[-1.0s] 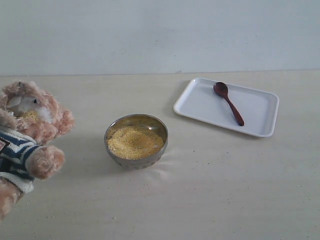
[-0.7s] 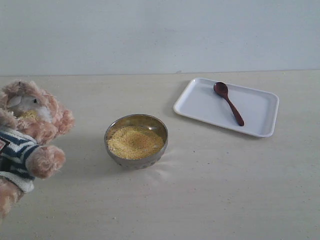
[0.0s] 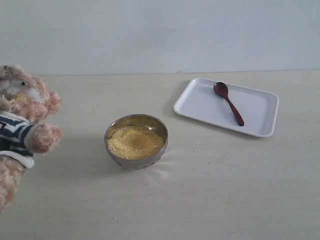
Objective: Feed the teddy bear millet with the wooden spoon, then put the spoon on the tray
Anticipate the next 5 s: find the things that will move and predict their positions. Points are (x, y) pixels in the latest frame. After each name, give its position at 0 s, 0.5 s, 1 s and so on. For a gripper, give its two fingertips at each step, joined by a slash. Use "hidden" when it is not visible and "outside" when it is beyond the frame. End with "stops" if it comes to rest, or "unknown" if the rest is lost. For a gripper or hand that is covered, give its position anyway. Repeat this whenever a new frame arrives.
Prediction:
teddy bear in striped sweater: (16, 133) (35, 149) (43, 157) (43, 161) (43, 165) stops
robot's left gripper: outside/(13, 146) (24, 168)/(41, 159) (36, 177)/(53, 169) (37, 180)/(58, 168) (35, 181)/(60, 166) (32, 183)/(63, 165) (6, 154)/(43, 141) outside/(9, 110) outside outside outside

